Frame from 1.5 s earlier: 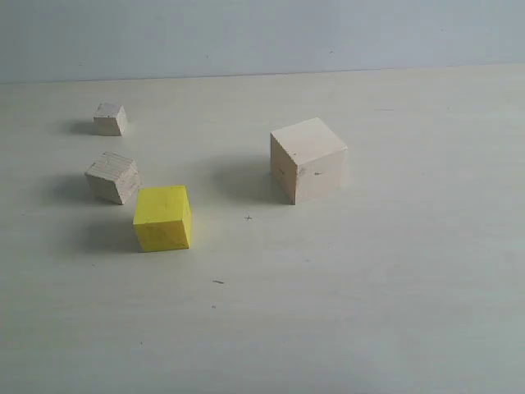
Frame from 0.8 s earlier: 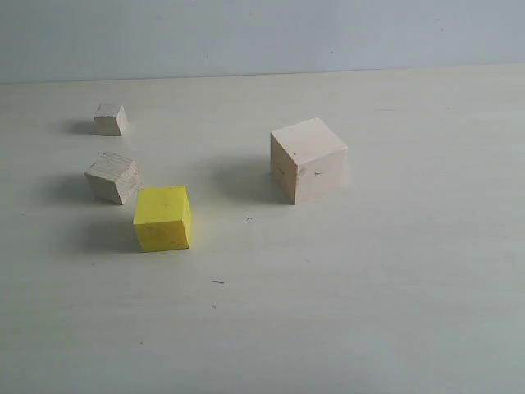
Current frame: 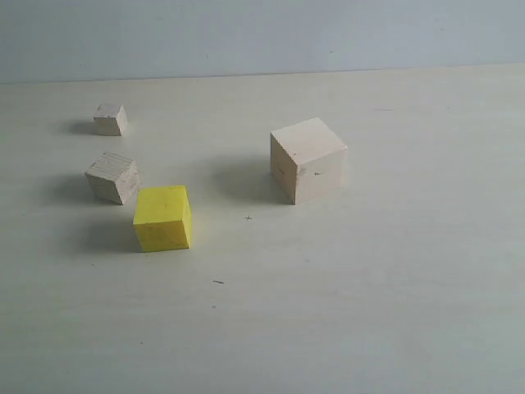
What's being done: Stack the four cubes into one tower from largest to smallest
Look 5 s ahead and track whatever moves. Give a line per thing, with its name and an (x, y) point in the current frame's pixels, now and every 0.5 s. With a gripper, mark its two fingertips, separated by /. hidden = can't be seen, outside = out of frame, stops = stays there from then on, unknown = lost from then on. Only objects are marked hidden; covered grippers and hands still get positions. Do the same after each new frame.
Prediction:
robot's right gripper: outside outside outside (475, 112)/(476, 112) (441, 97)/(442, 97) (404, 99)/(443, 99) (346, 111)/(434, 110) (290, 93)/(366, 80) (301, 104)/(334, 96) (331, 95)/(347, 90) (349, 125)/(365, 122)

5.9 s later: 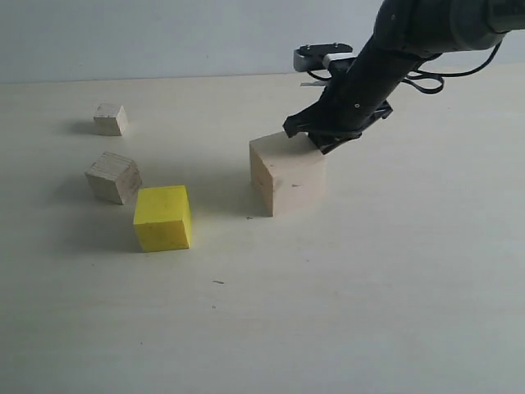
large wooden cube: (288, 172) (254, 191) (254, 191) (254, 191) (253, 191) (251, 190) (249, 189) stops
robot's right gripper: (311, 152)/(323, 150) (280, 169)/(291, 165) (307, 156)/(315, 154) (309, 177)/(309, 177) (264, 227)/(265, 227) (251, 207)/(252, 207) (240, 198)/(240, 198) (232, 200)/(232, 200) (266, 148)/(266, 148) (304, 98)/(305, 98) (312, 84)/(312, 84)

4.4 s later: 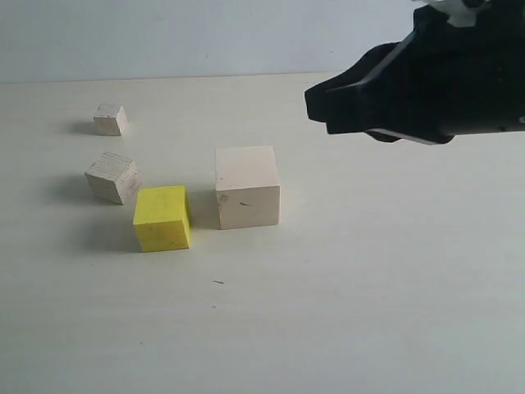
robot's left gripper: outside outside outside outside (45, 28)/(46, 28) outside outside outside outside outside outside
robot's right gripper: (301, 103)/(302, 103) (312, 83)/(313, 83) (330, 39)/(330, 39) outside outside outside outside stops

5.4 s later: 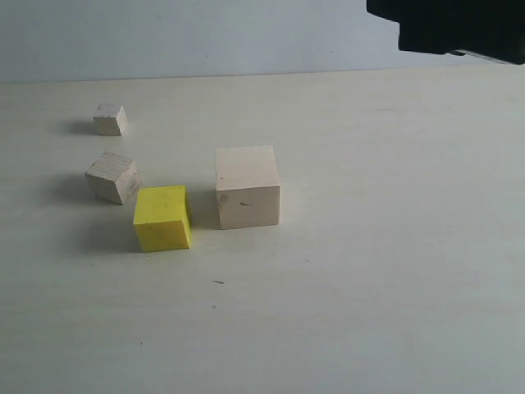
yellow cube: (162, 218) (162, 218) (162, 218) (162, 218) (162, 218) (162, 218) (162, 218) (165, 219) (169, 173) (194, 133) (223, 136)
robot's left gripper: outside outside outside outside (84, 68)/(120, 107) (139, 163)/(150, 217) (148, 169)/(157, 232) (153, 191)/(160, 234) (162, 161)/(162, 202) (175, 87)/(184, 127) (220, 119)/(227, 159)
robot's right gripper: outside outside outside outside outside (364, 9)/(364, 9) (363, 15)/(364, 15) (363, 16)/(364, 16) (363, 16)/(364, 16) (365, 18)/(366, 17) (418, 13)/(418, 13)

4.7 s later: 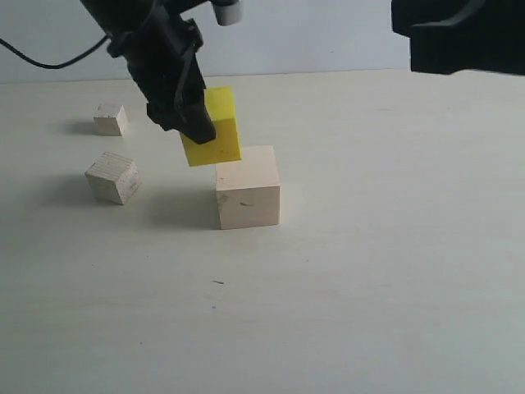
yellow cube: (209, 127) (232, 142) (240, 139) (240, 143) (244, 148) stops
robot's left gripper: (202, 102)/(210, 143) (224, 117)/(230, 158) (232, 116)/(238, 155) (232, 118)/(237, 157) (236, 124)/(243, 162) (236, 126)/(243, 164) (235, 127)/(242, 164) (231, 131)/(241, 169) (231, 110)/(243, 154) (207, 67)/(220, 116) (98, 63)/(145, 85)
robot's right gripper: (390, 12)/(390, 12) (419, 13)/(419, 13) (419, 13)/(419, 13) (419, 13)/(419, 13) (419, 13)/(419, 13) (420, 13)/(420, 13) (420, 13)/(420, 13) (420, 13)/(420, 13) (420, 14)/(420, 14) (420, 17)/(421, 17) (420, 19)/(421, 19)

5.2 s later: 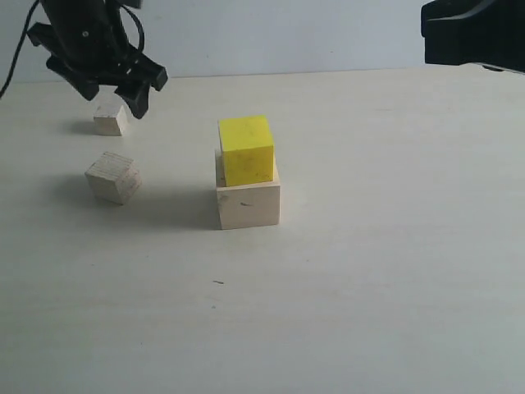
medium wooden cube: (113, 178) (113, 178) (113, 178) (110, 164) (107, 151) (104, 137) (152, 93) (200, 49) (234, 70) (229, 69) (227, 69)
robot's left gripper: (93, 97)/(141, 114) (90, 140)/(136, 156) (84, 149)/(129, 169) (76, 157)/(123, 170) (86, 173)/(132, 184) (86, 130)/(120, 146) (148, 9)/(178, 28) (187, 36)/(211, 64) (229, 55)/(238, 96) (222, 51)/(229, 93) (228, 55)/(238, 94)

